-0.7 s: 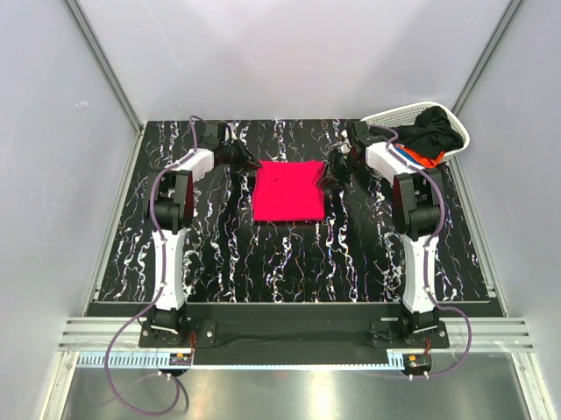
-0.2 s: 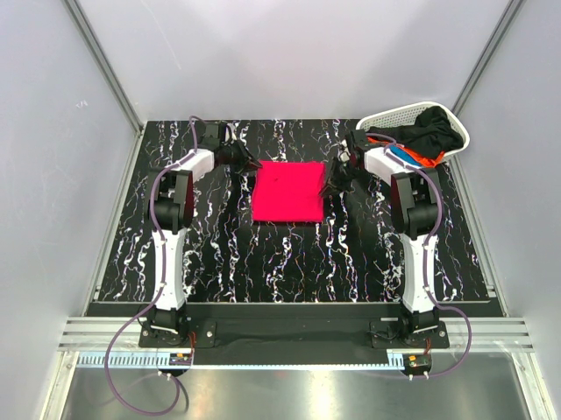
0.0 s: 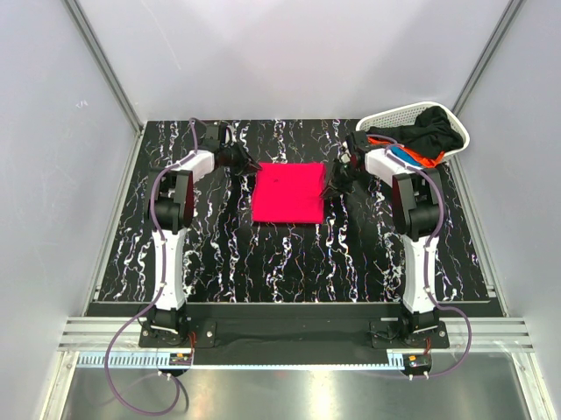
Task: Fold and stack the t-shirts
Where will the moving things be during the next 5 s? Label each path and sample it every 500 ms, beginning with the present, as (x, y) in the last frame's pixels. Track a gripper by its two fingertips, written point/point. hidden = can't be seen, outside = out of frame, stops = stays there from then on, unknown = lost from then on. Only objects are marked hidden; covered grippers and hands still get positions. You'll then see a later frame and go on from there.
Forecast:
folded red t-shirt: (288, 192) (288, 192) (289, 192) (289, 190) (289, 189) (289, 189) (289, 189) (289, 189) (289, 189) (292, 190) (272, 180)
robot's left gripper: (259, 169)/(260, 168) (248, 167)/(257, 161) (272, 170)/(273, 169) (266, 173)/(270, 169) (248, 173)/(259, 167) (217, 221)/(229, 209) (216, 227)/(235, 211) (243, 164)/(259, 160) (254, 168)/(271, 167) (264, 172)/(271, 171) (249, 169)/(249, 169)
robot's right gripper: (322, 197)/(322, 197) (320, 183)/(329, 187) (314, 171)/(314, 171) (315, 168)/(320, 171) (315, 189)/(332, 198) (288, 238)/(305, 226) (282, 237)/(298, 219) (296, 239)/(317, 228) (311, 249)/(332, 238) (315, 250)/(336, 240) (316, 248)/(339, 238)

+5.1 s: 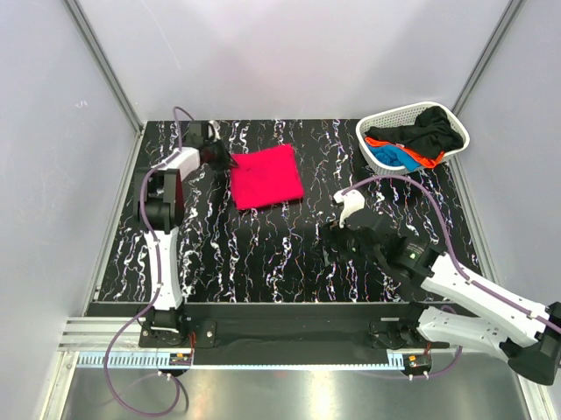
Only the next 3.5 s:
folded red t-shirt: (266, 177) (235, 172) (173, 160) (175, 155) (171, 149) (167, 144) stops
robot's left gripper: (237, 166)/(237, 166) (202, 166)/(202, 166) (151, 138)/(151, 138) (155, 133)/(155, 133) (148, 121)/(148, 121) (136, 136)/(160, 127) (183, 157)/(207, 147) (234, 232)/(234, 226)
robot's right gripper: (316, 248)/(339, 238) (308, 240)/(331, 229) (310, 231)/(331, 221) (311, 230)/(331, 221) (311, 232)/(331, 222) (311, 231)/(331, 223) (330, 242)/(350, 248) (340, 252)/(348, 267)

